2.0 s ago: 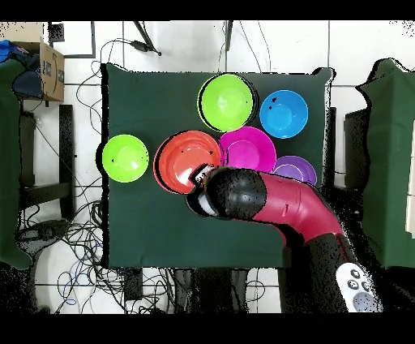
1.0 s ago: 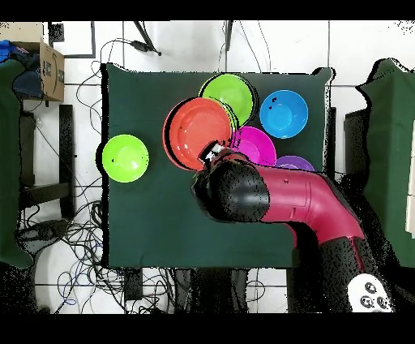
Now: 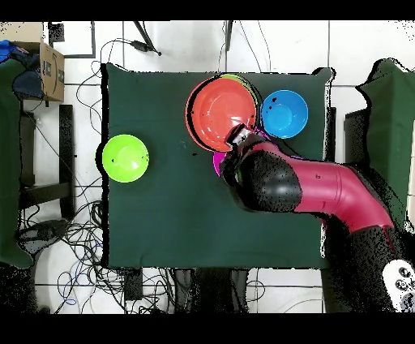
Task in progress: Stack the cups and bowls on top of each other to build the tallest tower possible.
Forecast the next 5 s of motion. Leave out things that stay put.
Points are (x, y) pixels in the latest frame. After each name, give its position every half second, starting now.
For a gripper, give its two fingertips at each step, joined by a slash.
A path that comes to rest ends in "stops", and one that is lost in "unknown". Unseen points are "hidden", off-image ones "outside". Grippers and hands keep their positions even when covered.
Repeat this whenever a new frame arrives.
red-orange bowl: (222, 115) (216, 113) (206, 112) (206, 110) (212, 103) (213, 99) (219, 99) (224, 100) stops
gripper: (247, 130)/(247, 130) (242, 129)/(242, 129) (231, 126)/(231, 126) (231, 125)/(231, 125) (234, 118)/(234, 118) (234, 115)/(234, 115) (236, 115)/(236, 115) (245, 115)/(245, 115) stops

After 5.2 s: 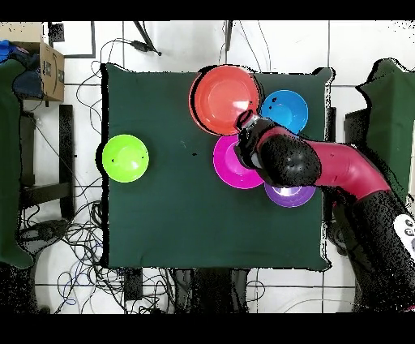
gripper: (246, 114)/(246, 114) (246, 113)/(246, 113) (246, 113)/(246, 113) (246, 113)/(246, 113) (244, 114)/(244, 114) (240, 116)/(240, 116) (238, 118)/(238, 118) (242, 118)/(242, 118) (248, 118)/(248, 118) (247, 117)/(247, 117) (239, 113)/(239, 113)

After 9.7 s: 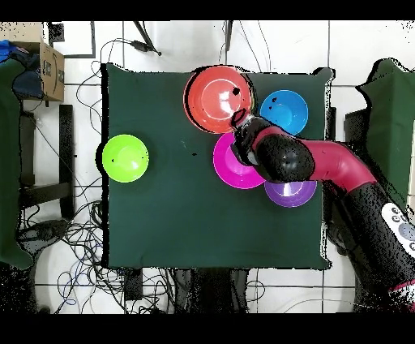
red-orange bowl: (218, 99) (215, 98) (215, 97) (215, 97) (215, 97) (216, 97) (219, 97) (222, 99) (223, 106) (219, 118) (217, 124)
lime green bowl: (224, 101) (224, 101) (224, 101) (224, 101) (224, 101) (224, 101) hidden (224, 103) hidden (223, 115) (221, 120)

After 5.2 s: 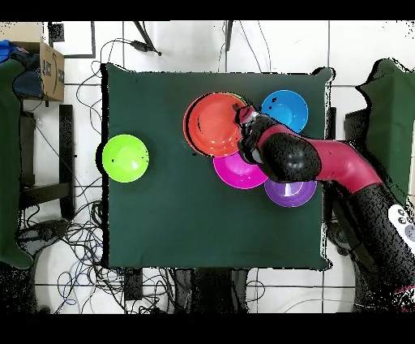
red-orange bowl: (217, 125) (214, 118) (213, 111) (214, 106) (216, 107) (218, 107) stops
gripper: (237, 104)/(246, 113) (234, 97)/(243, 105) (232, 81)/(242, 90) (233, 79)/(243, 88) (234, 81)/(244, 90) (237, 80)/(248, 89) (241, 77)/(252, 86) (242, 77)/(253, 86) (243, 78)/(254, 88) (245, 81)/(255, 90) (246, 80)/(257, 90)

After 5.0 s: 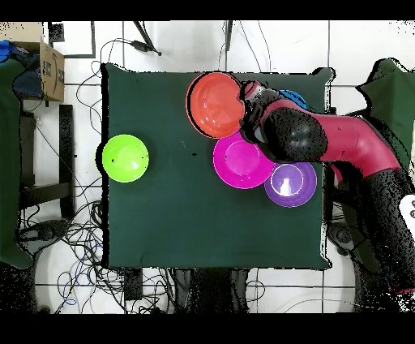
gripper: (246, 80)/(257, 90) (251, 75)/(262, 85) (251, 77)/(262, 87) (244, 89)/(255, 98) (238, 95)/(250, 104) (242, 94)/(254, 103) (244, 95)/(256, 104) (242, 94)/(253, 102) (242, 93)/(253, 101) (240, 96)/(252, 104) (238, 101)/(249, 108)

